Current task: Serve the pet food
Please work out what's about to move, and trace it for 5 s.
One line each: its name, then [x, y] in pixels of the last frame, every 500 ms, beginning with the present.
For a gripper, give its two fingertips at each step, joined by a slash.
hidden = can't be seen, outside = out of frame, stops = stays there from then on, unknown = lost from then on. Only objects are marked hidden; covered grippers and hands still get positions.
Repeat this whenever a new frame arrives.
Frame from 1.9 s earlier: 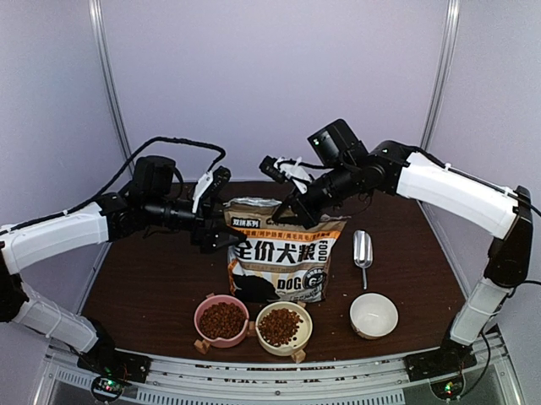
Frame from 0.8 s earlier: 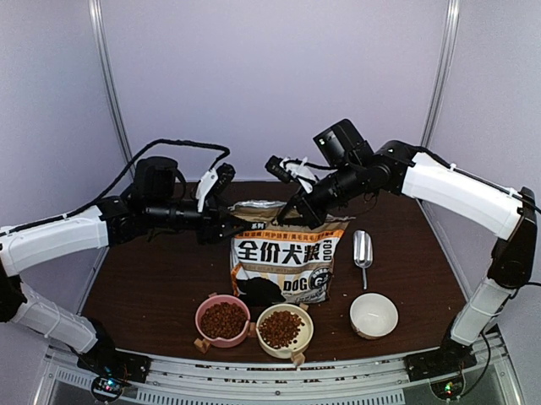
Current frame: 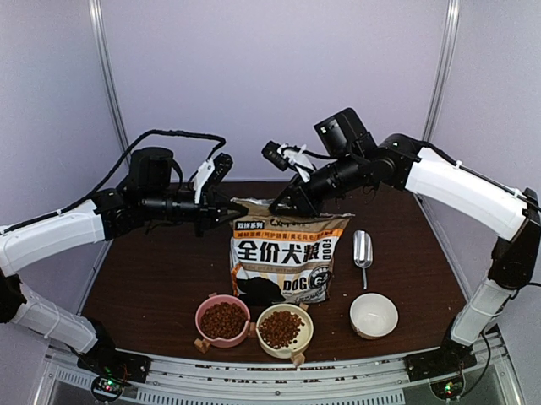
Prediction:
robot's right gripper: [270, 210]/[273, 206] [246, 208]/[253, 195] [253, 216]/[258, 206] [257, 212]/[257, 212] [265, 215]/[266, 213] [283, 214]/[283, 213] [283, 215]/[283, 214] [272, 211]/[275, 205] [261, 209]/[261, 208] stops

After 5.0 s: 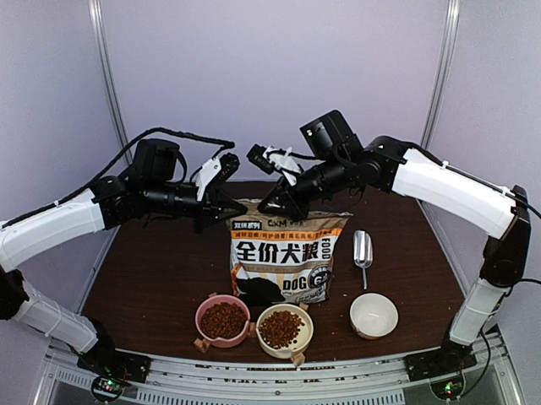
robot's left gripper: [245, 209]/[245, 210] [245, 210]/[245, 211] [244, 209]/[245, 212] [238, 211]/[238, 212] [239, 212]/[239, 212] [235, 212]/[236, 216] stops
robot's right gripper: [261, 208]/[261, 207] [252, 210]/[254, 207] [250, 210]/[250, 210] [249, 210]/[250, 210] [245, 209]/[247, 206] [244, 208]/[245, 207] [245, 208]/[245, 207] [241, 213]/[244, 209] [243, 211]/[243, 211] [255, 213]/[256, 212] [269, 212]/[269, 211]

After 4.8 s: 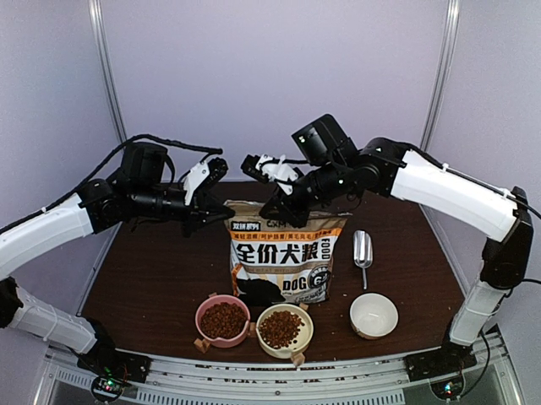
robot's right gripper: [264, 213]/[265, 210] [284, 213]/[286, 209] [291, 214]/[294, 208] [299, 213]/[299, 212] [313, 218]/[320, 205] [323, 216]/[327, 208] [331, 218]/[335, 209] [339, 219]/[343, 211] [336, 219]/[336, 218] [328, 221]/[330, 217] [327, 222]/[329, 217]

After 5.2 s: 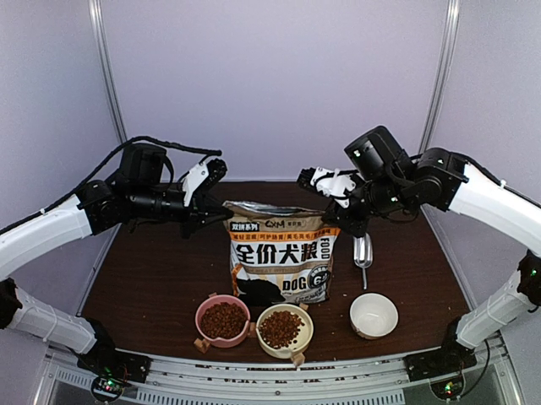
robot's left gripper: [231, 214]/[231, 214] [231, 214]/[231, 214] [231, 214]/[231, 214] [230, 213]/[231, 217] [228, 210]/[232, 223] [215, 192]/[225, 219] [161, 162]/[181, 181] [162, 177]/[182, 192] [161, 176]/[182, 192] [201, 195]/[212, 226] [234, 202]/[239, 218]
robot's right gripper: [323, 220]/[326, 213] [323, 218]/[324, 216] [313, 217]/[314, 215] [312, 219]/[314, 214] [301, 221]/[302, 217] [299, 222]/[302, 216] [298, 224]/[304, 209] [288, 218]/[292, 207] [290, 214]/[290, 213] [282, 218]/[286, 208] [279, 215]/[279, 214]

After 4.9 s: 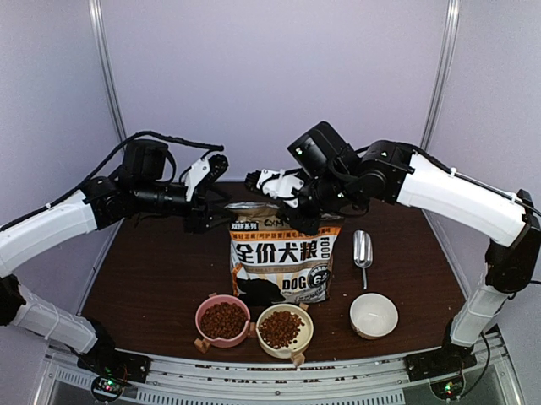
robot's left gripper: [232, 199]/[237, 218] [242, 213]/[242, 214] stops
robot's right gripper: [279, 215]/[279, 214] [275, 216]/[276, 212] [258, 220]/[263, 206] [257, 218]/[257, 217] [258, 218]/[258, 217] [249, 214]/[252, 208] [250, 213]/[250, 212] [267, 214]/[268, 211] [289, 216]/[290, 215] [316, 213]/[317, 211] [350, 211]/[354, 205]

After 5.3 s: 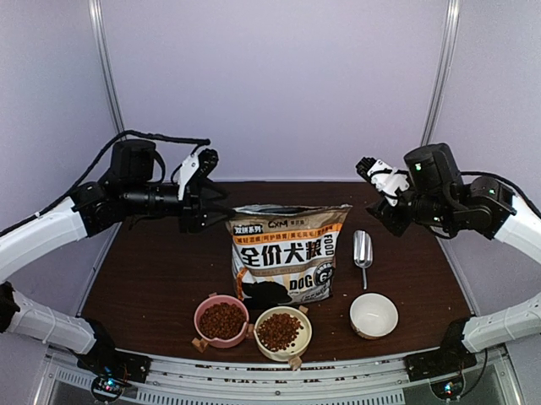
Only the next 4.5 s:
robot's left gripper: [229, 195]/[234, 214] [236, 175]/[244, 197] [259, 191]/[269, 227] [291, 166]/[302, 205] [302, 177]/[315, 208] [310, 182]/[322, 217] [320, 209]/[323, 227] [322, 217]/[322, 218] [318, 216]/[318, 217] [318, 219]/[318, 220]
robot's right gripper: [368, 209]/[380, 195] [345, 190]/[362, 176] [326, 209]/[340, 188] [346, 213]/[357, 194] [332, 215]/[336, 207] [335, 214]/[335, 214] [338, 216]/[338, 216] [343, 220]/[347, 208] [347, 231]/[352, 218] [339, 218]/[341, 212]

